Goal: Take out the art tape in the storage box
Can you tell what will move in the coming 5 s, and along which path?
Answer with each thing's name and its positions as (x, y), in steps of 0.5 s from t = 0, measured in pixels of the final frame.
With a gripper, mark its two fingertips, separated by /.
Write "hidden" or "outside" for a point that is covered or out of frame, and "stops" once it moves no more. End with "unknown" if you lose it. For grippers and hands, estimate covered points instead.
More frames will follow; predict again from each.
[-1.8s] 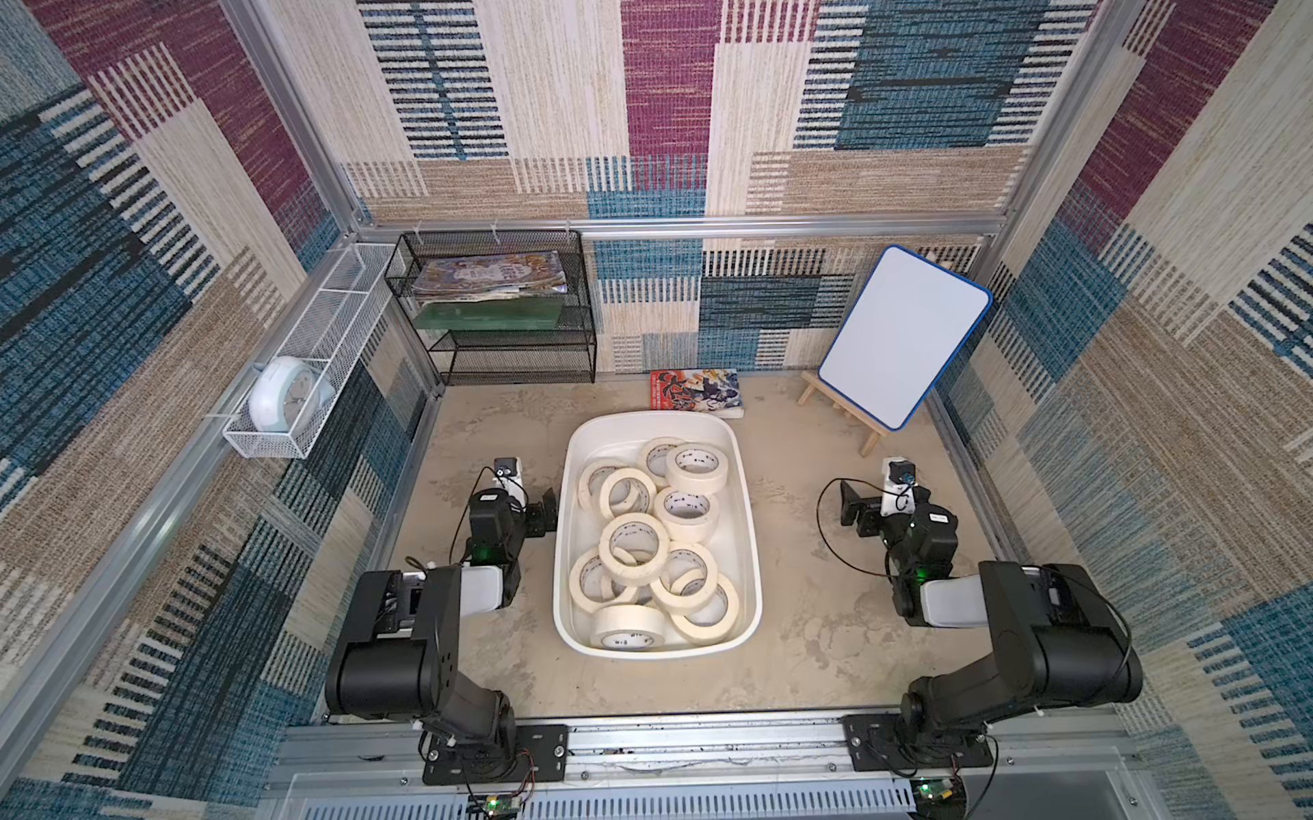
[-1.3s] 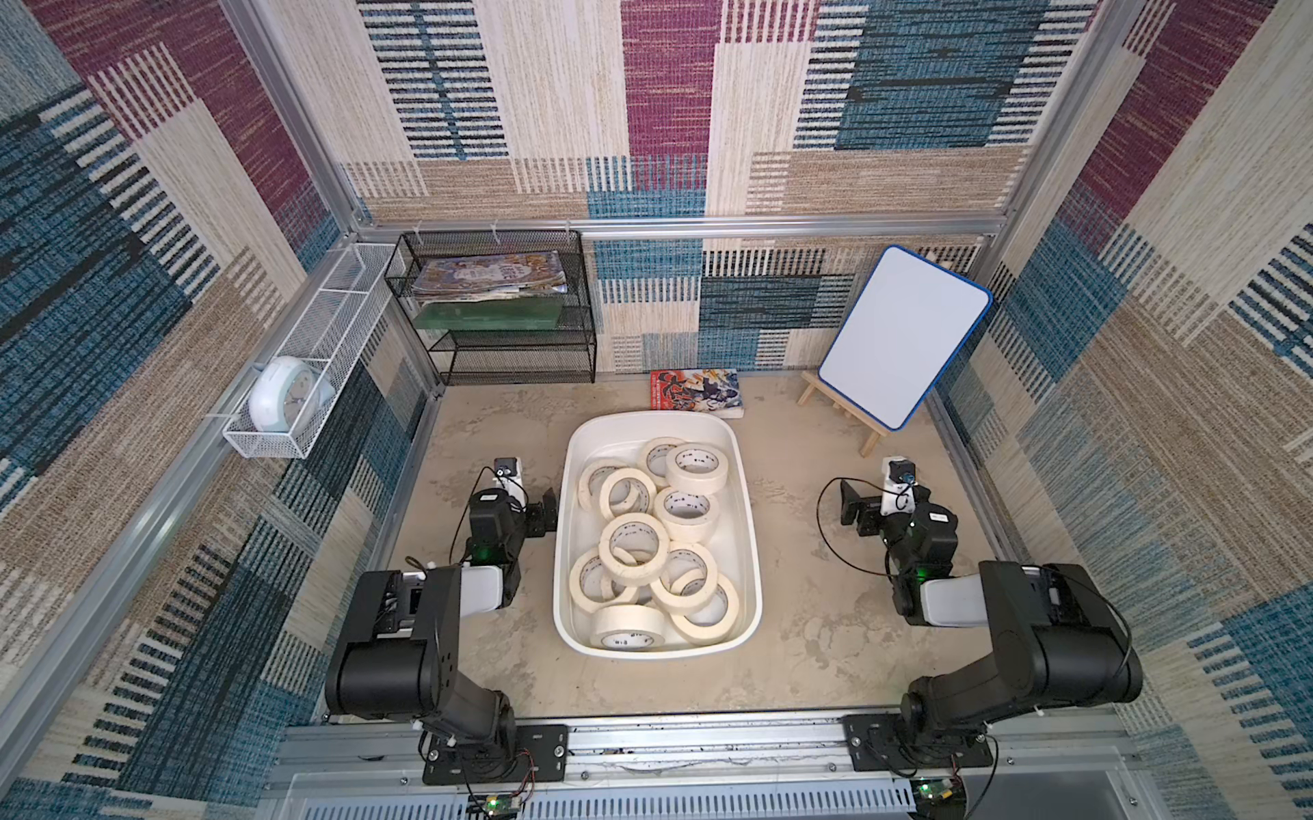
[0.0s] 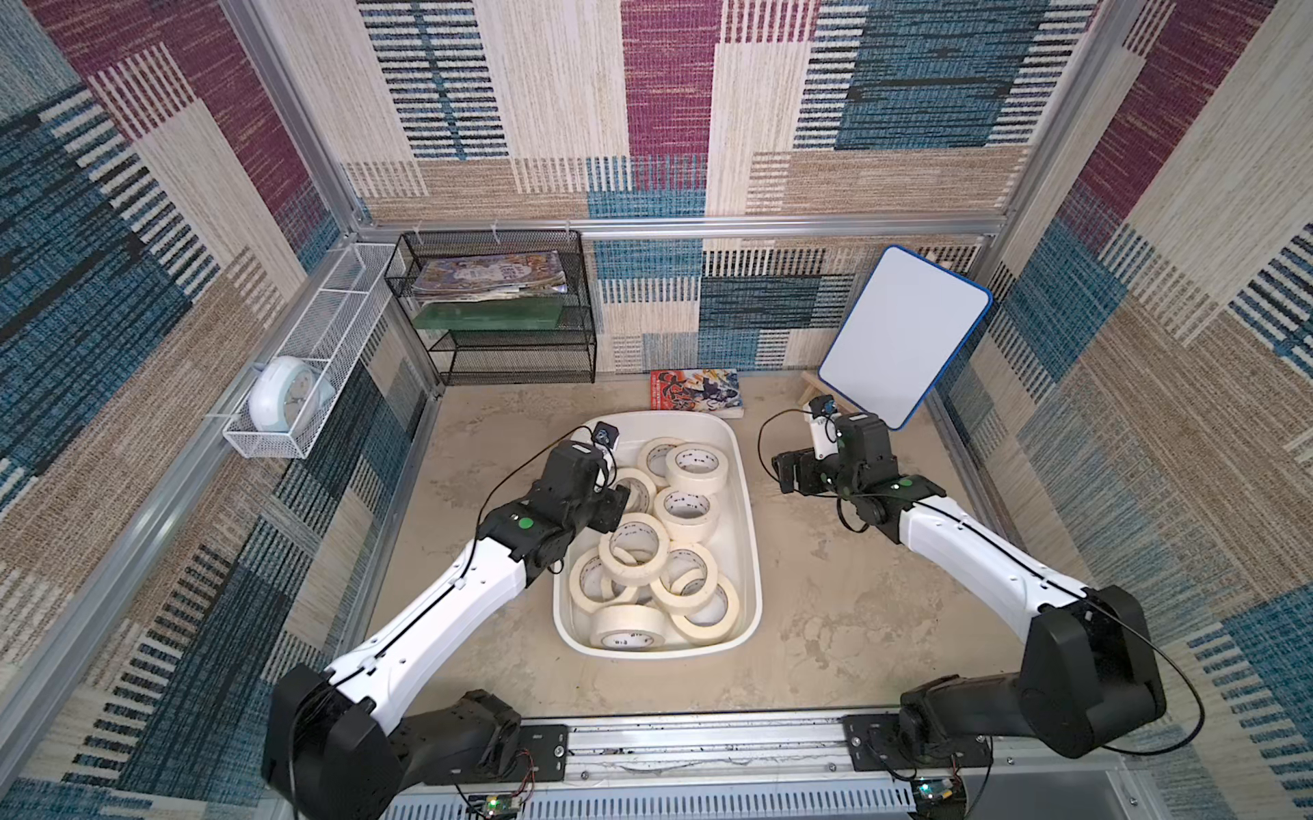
cream masking tape roll: (628, 496) (628, 496) (627, 487) (628, 478) (635, 477) (665, 464) (767, 446) (881, 467) (902, 491) stops
robot's left gripper: (583, 475)/(622, 491) (591, 489)/(622, 500) (602, 491)/(607, 493) (594, 467)/(603, 470) (603, 470)/(612, 472) (589, 473)/(629, 482) (584, 465)/(634, 475) (606, 474)/(650, 485) (605, 486)/(647, 497) (614, 480)/(655, 490) (644, 460)/(684, 469)
robot's right gripper: (774, 461)/(823, 451) (769, 474)/(817, 465) (760, 472)/(808, 463) (670, 466)/(701, 453) (646, 469)/(658, 464) (661, 459)/(672, 455) (791, 431)/(803, 431) (906, 475)/(918, 480) (918, 502)/(930, 508) (905, 477)/(944, 493) (810, 489)/(849, 491)

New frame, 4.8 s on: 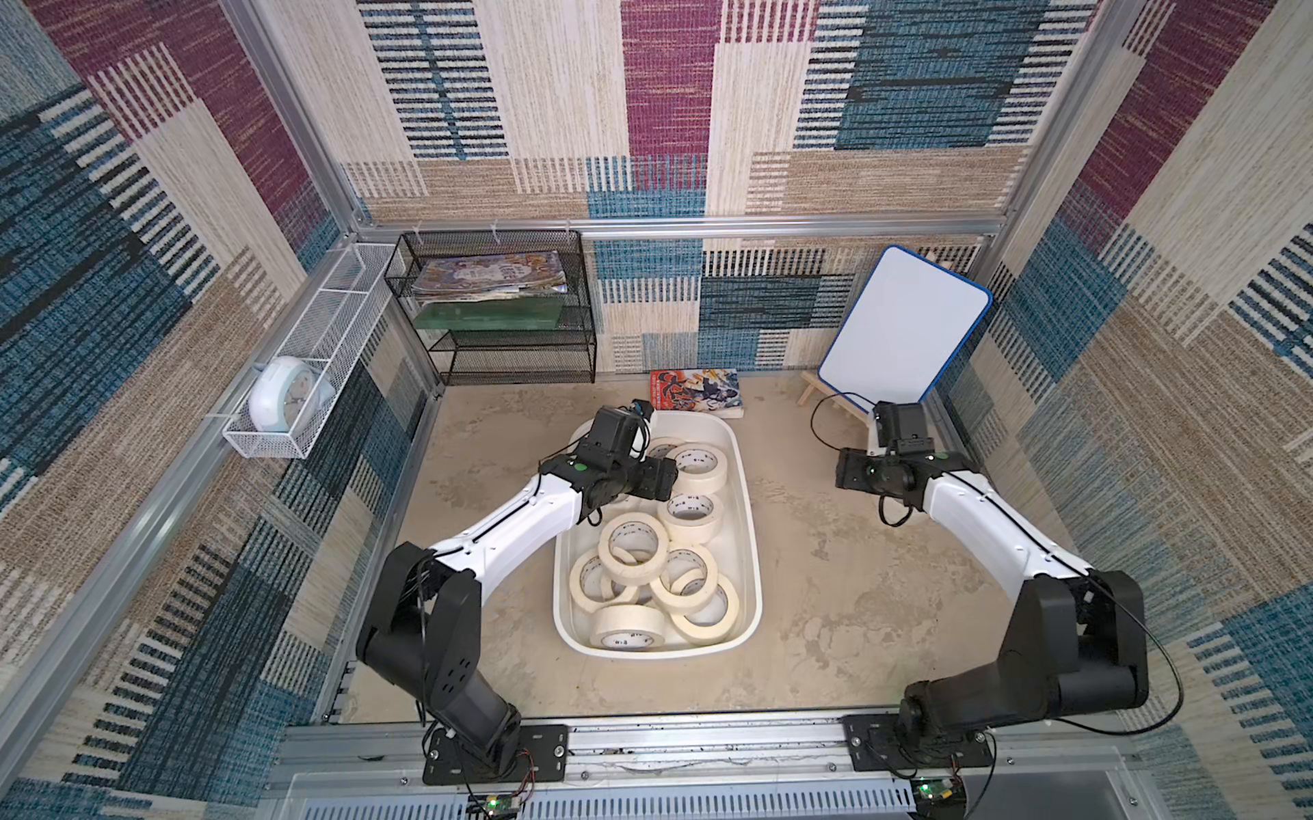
cream masking tape roll: (697, 467) (697, 467) (697, 465) (683, 465) (670, 465) (668, 466) (669, 467) (673, 464) (689, 461) (776, 465) (808, 498)
robot's left gripper: (635, 465)/(677, 475) (654, 459)/(691, 468) (682, 460)/(682, 460) (670, 450)/(671, 451) (654, 473)/(660, 476) (631, 474)/(659, 478) (648, 463)/(655, 464) (646, 463)/(655, 465) (652, 459)/(674, 464) (618, 454)/(671, 468) (610, 479)/(662, 488)
robot's right gripper: (837, 470)/(877, 477) (792, 495)/(831, 494) (787, 496)/(826, 495) (764, 469)/(803, 464) (712, 457)/(749, 450) (721, 471)/(758, 464) (708, 472)/(743, 464) (680, 460)/(712, 452) (701, 456)/(712, 454) (796, 453)/(808, 453) (827, 497)/(839, 499)

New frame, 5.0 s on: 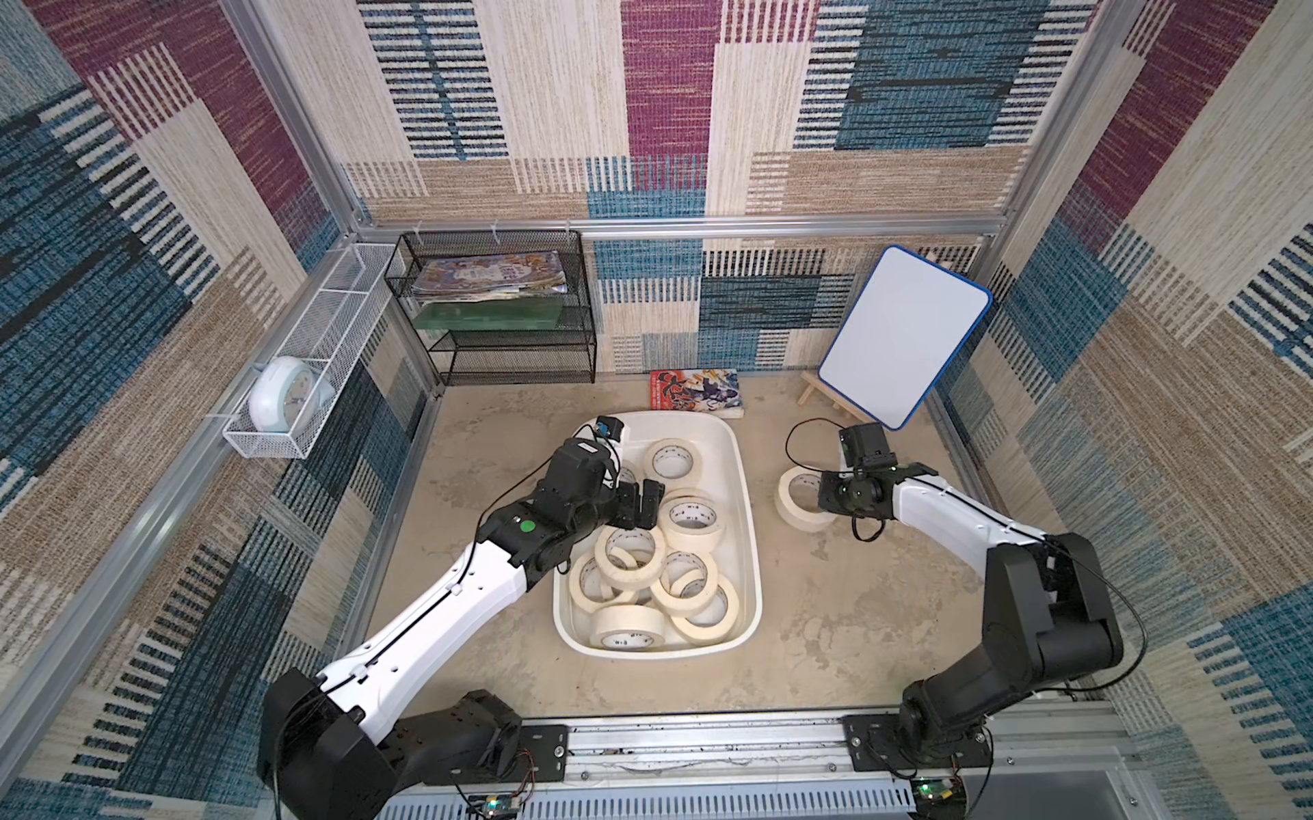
cream masking tape roll: (905, 492) hidden hidden (944, 490) stops
cream masking tape roll: (808, 498) (847, 492) (867, 484) (869, 481) hidden (870, 480) (870, 480) (870, 480) (870, 480) hidden (870, 480)
cream masking tape roll: (630, 551) (630, 551) (630, 551) (630, 551) (630, 551) (630, 551) (633, 532) (638, 502) (678, 484) (747, 455) (797, 464)
robot's left gripper: (610, 479)/(662, 488) (611, 483)/(662, 491) (610, 484)/(661, 492) (607, 486)/(659, 494) (582, 522)/(627, 529) (588, 553)/(619, 553) (598, 519)/(612, 519) (607, 495)/(620, 496) (590, 491)/(644, 497) (568, 494)/(622, 500) (584, 496)/(635, 502)
robot's right gripper: (827, 497)/(839, 499) (869, 499)/(880, 503) (889, 482)/(900, 487) (884, 467)/(912, 478) (797, 479)/(827, 479) (754, 499)/(782, 491) (689, 482)/(716, 469) (646, 491)/(669, 477) (663, 474)/(674, 468) (778, 441)/(790, 440) (817, 458)/(828, 459)

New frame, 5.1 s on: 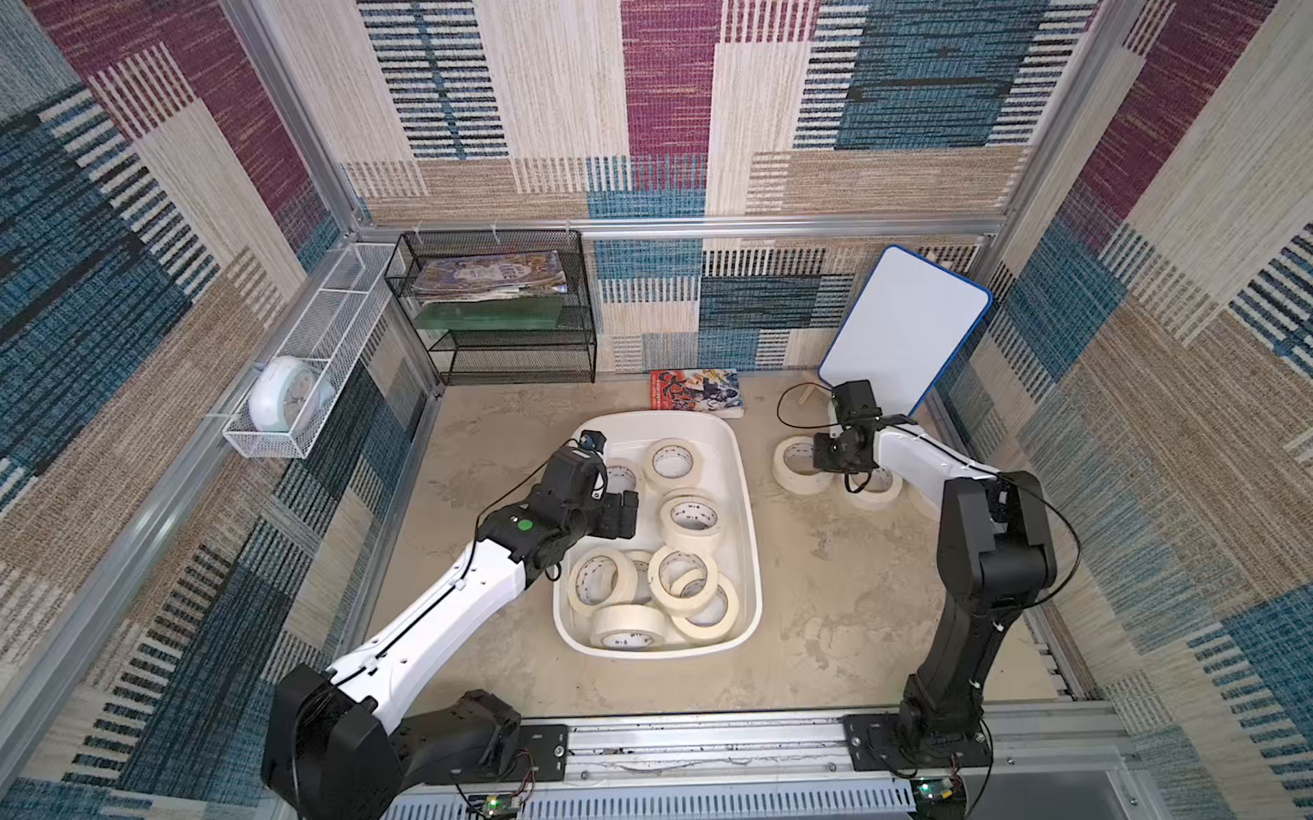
cream masking tape roll: (616, 486) (616, 486) (616, 486) (616, 486) (620, 486) (632, 488) (636, 480) (673, 476) (692, 450) (711, 441) (726, 436)
robot's left gripper: (585, 496)/(636, 503) (595, 497)/(645, 504) (595, 480)/(641, 485) (594, 485)/(632, 486) (612, 487)/(647, 491) (632, 498)/(647, 500) (634, 487)/(645, 488) (681, 469)/(686, 467) (697, 443)/(700, 443) (718, 443)/(719, 443) (710, 446)/(719, 451)
robot's right gripper: (821, 460)/(833, 461) (823, 473)/(838, 475) (805, 450)/(832, 450) (775, 477)/(800, 474) (774, 477)/(799, 474) (775, 479)/(800, 476) (767, 484)/(793, 481) (738, 476)/(759, 474) (724, 461)/(735, 459) (700, 448)/(707, 447) (708, 443)/(712, 442)

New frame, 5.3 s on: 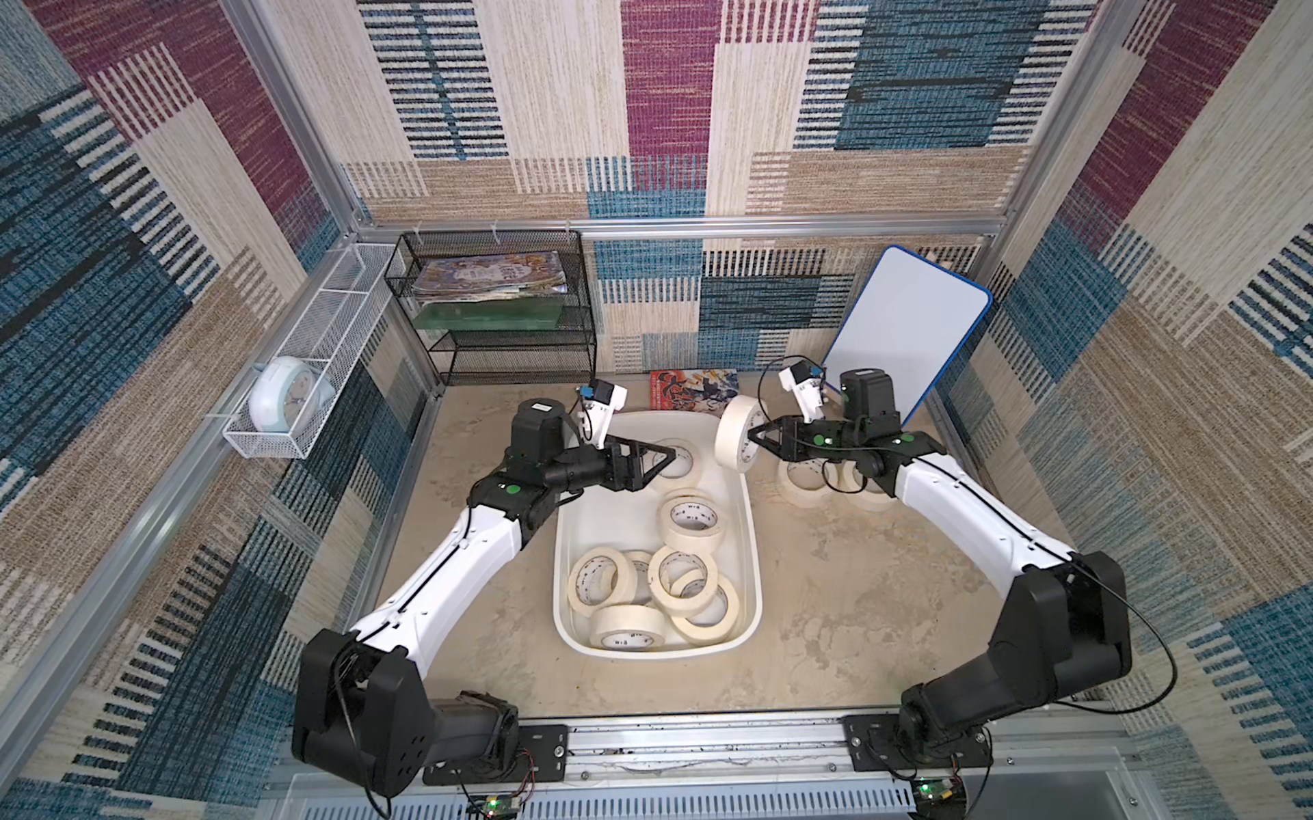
cream masking tape roll: (736, 433) (797, 440) (803, 448) (786, 446) (761, 460) (748, 471) stops
cream masking tape roll: (673, 463) (673, 463) (673, 463) (658, 463) (648, 463) (644, 463) (644, 463) (644, 463) (644, 463) (648, 469) (640, 455)
white plastic storage box: (656, 535) (656, 535) (656, 535) (645, 533) (634, 533) stops
robot's left gripper: (647, 449)/(674, 455) (565, 491)/(605, 490) (556, 518)/(578, 515) (553, 514)/(559, 513) (535, 515)/(541, 514) (526, 510)/(552, 508) (523, 485)/(557, 482) (577, 482)/(610, 483) (609, 466)/(638, 467) (620, 468)/(629, 468) (611, 449)/(621, 450)
robot's right gripper: (750, 433)/(756, 433) (826, 445)/(837, 444) (826, 447)/(836, 444) (803, 444)/(814, 440) (771, 447)/(780, 443) (764, 474)/(773, 469) (766, 465)/(777, 459) (748, 457)/(795, 439) (731, 462)/(776, 445) (699, 459)/(739, 441) (656, 446)/(691, 430)

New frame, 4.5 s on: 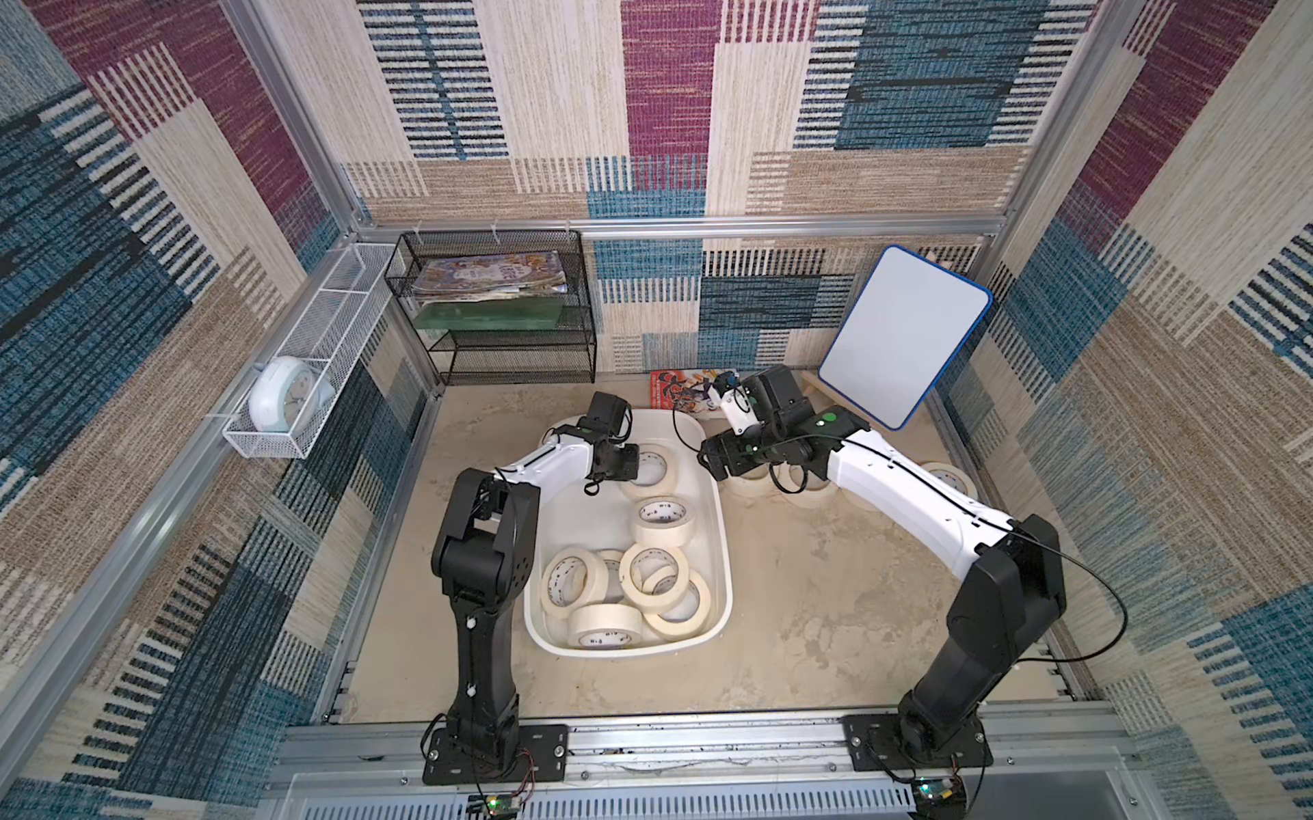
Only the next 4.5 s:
cream masking tape roll: (648, 469) (640, 455) (640, 460) (652, 457) (741, 469) (878, 516) (936, 547) (945, 540) stops
robot's left gripper: (621, 468)/(629, 468) (611, 449)/(621, 450) (612, 453)/(622, 454) (604, 450)/(646, 455) (587, 475)/(630, 481) (617, 481)/(654, 485) (627, 472)/(662, 476) (624, 475)/(660, 479) (613, 496)/(651, 499) (620, 516)/(654, 517)
robot's right gripper: (699, 459)/(739, 441) (656, 446)/(691, 430) (657, 451)/(673, 444) (670, 448)/(677, 445) (756, 450)/(765, 448) (910, 516)/(922, 519) (964, 562)/(974, 569) (968, 547)/(981, 557) (902, 470)/(955, 494) (815, 492)/(868, 492)

